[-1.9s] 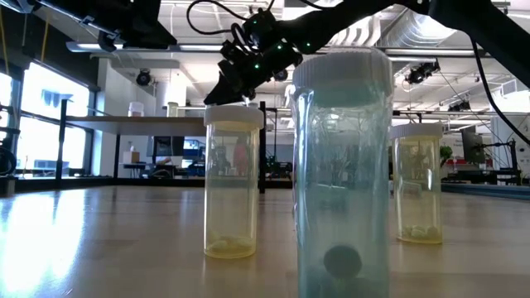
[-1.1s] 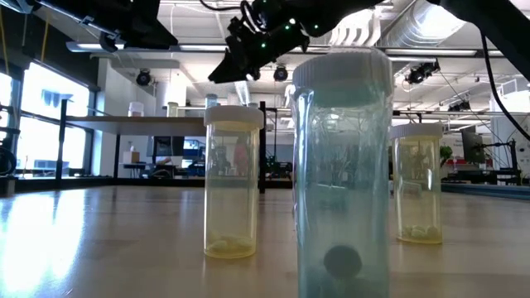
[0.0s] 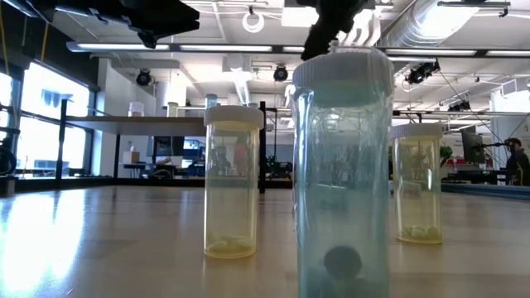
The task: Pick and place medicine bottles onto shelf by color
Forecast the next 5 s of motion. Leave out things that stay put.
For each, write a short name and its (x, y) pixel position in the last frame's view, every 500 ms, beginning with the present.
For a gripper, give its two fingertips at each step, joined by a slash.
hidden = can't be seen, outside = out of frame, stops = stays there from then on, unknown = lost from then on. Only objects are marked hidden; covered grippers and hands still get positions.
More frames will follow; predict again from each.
robot's left gripper: (200, 25)/(201, 17) (220, 13)/outside (237, 49)/(224, 31) (243, 70)/(217, 48) (238, 89)/(193, 58) (255, 128)/(206, 101) (252, 150)/(203, 130) (253, 141)/(198, 116) (265, 141)/(215, 116) (281, 177)/(234, 163) (278, 146)/(234, 126)
robot's right gripper: (307, 49)/(304, 59) (342, 48)/(338, 58) (341, 53)/(341, 59) (341, 57)/(343, 62) stops

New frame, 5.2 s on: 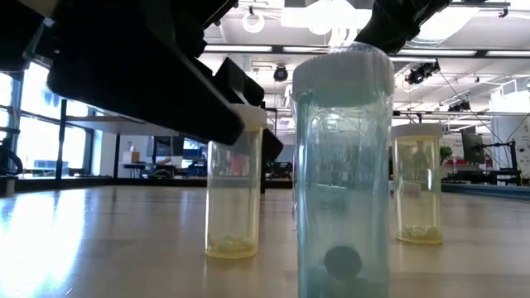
yellow pill bottle with white cap: (234, 180) (240, 179) (250, 142) (238, 102) (227, 62) (198, 60) (176, 83) (170, 98) (170, 102) stops
robot's left gripper: (275, 153)/(239, 140) (272, 149)/(249, 141) (284, 115)/(264, 101) (287, 29)/(283, 18) (246, 30)/(249, 26) (197, 50)/(205, 50) (174, 77)/(182, 78) (168, 96)/(178, 97) (169, 102)/(178, 104) (169, 106)/(178, 107) (166, 106)/(179, 107)
robot's right gripper: (343, 59)/(344, 64) (343, 59)/(344, 64) (347, 47)/(347, 53) (354, 28)/(353, 38) (356, 32)/(355, 41) (357, 33)/(356, 42) (358, 35)/(357, 45) stops

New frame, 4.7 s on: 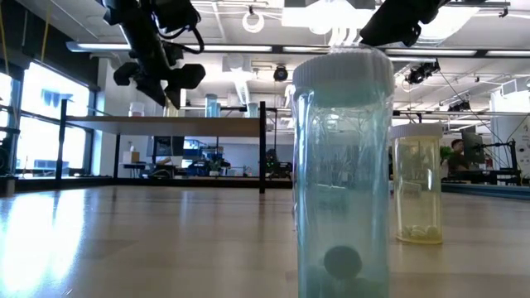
robot's left gripper: (168, 107)/(178, 108) (166, 105)/(180, 106) (164, 107)/(176, 108) (162, 107)/(173, 109) (163, 106)/(174, 108) (162, 107)/(176, 109) (163, 105)/(180, 108) (171, 91)/(186, 93) (188, 77)/(201, 78) (212, 55)/(217, 47) (237, 1)/outside
robot's right gripper: (360, 38)/(359, 47) (360, 38)/(359, 47) (360, 38)/(359, 47) (359, 38)/(359, 47) (359, 38)/(359, 47) (359, 38)/(359, 47) (359, 38)/(359, 47) (359, 38)/(359, 47) (362, 35)/(360, 46) (369, 44)/(368, 55) (372, 48)/(371, 59)

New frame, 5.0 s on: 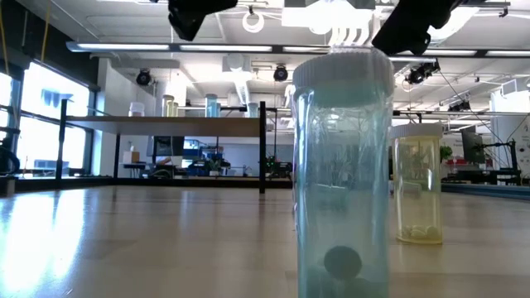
robot's left gripper: (237, 1)/outside (231, 5)/outside (233, 14)/outside (233, 13)/outside (233, 13)/outside (233, 17)/outside (220, 25)/(220, 3) (211, 47)/(214, 33) (208, 60)/(212, 48) stops
robot's right gripper: (372, 48)/(371, 59) (411, 88)/(413, 95) (451, 98)/(448, 103) (519, 91)/(508, 102) (507, 74)/(495, 87) (407, 48)/(398, 61) (339, 37)/(336, 50) (310, 20)/(310, 38) (291, 82)/(294, 97) (302, 160)/(305, 170) (303, 198)/(309, 203)

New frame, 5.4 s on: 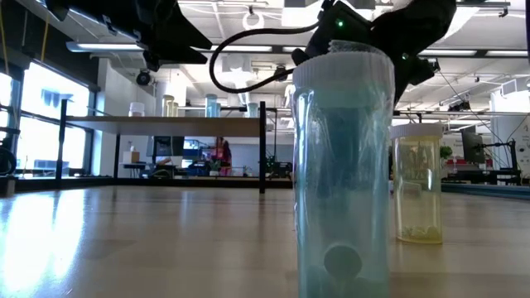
green pill bottle with white cap: hidden (315, 188) (305, 126) (292, 22) (282, 8) (277, 2) (275, 3) (274, 3) (272, 5) (265, 39) (257, 75)
robot's left gripper: (208, 61)/(212, 48) (208, 61)/(212, 49) (208, 64)/(213, 52) (237, 49)/(239, 35) (265, 25)/(266, 8) (272, 8)/outside (273, 4)/outside (273, 1)/outside (273, 4)/outside (272, 49)/(273, 45) (259, 88)/(261, 86)
robot's right gripper: (308, 198)/(311, 202) (303, 192)/(305, 195) (294, 125)/(295, 130) (283, 14)/(284, 22) outside outside outside outside outside (280, 5)/(284, 18) outside/(289, 4)

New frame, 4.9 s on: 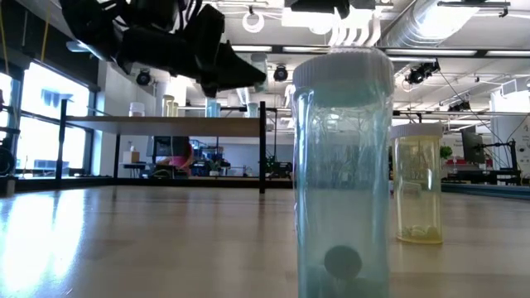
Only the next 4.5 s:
green pill bottle with white cap: (259, 73) (248, 85) (241, 94) (242, 91) (245, 87) (246, 85) (247, 85) (248, 84) (249, 92) (251, 101)
robot's left gripper: (264, 82)/(265, 80) (247, 98)/(248, 96) (244, 104)/(244, 103) (244, 103)/(245, 102) (249, 91)/(250, 90) (249, 91)/(250, 91) (249, 92)/(250, 89) (235, 73)/(238, 67) (216, 47)/(217, 38) (208, 32)/(209, 22)
robot's right gripper: outside/(291, 8) (275, 11)/(277, 22) (252, 53)/(253, 60) (238, 64)/(241, 69) (239, 67)/(242, 72) (240, 68)/(242, 71) (240, 68)/(242, 71) (243, 63)/(244, 66) (247, 32)/(250, 36) (249, 76)/(252, 80)

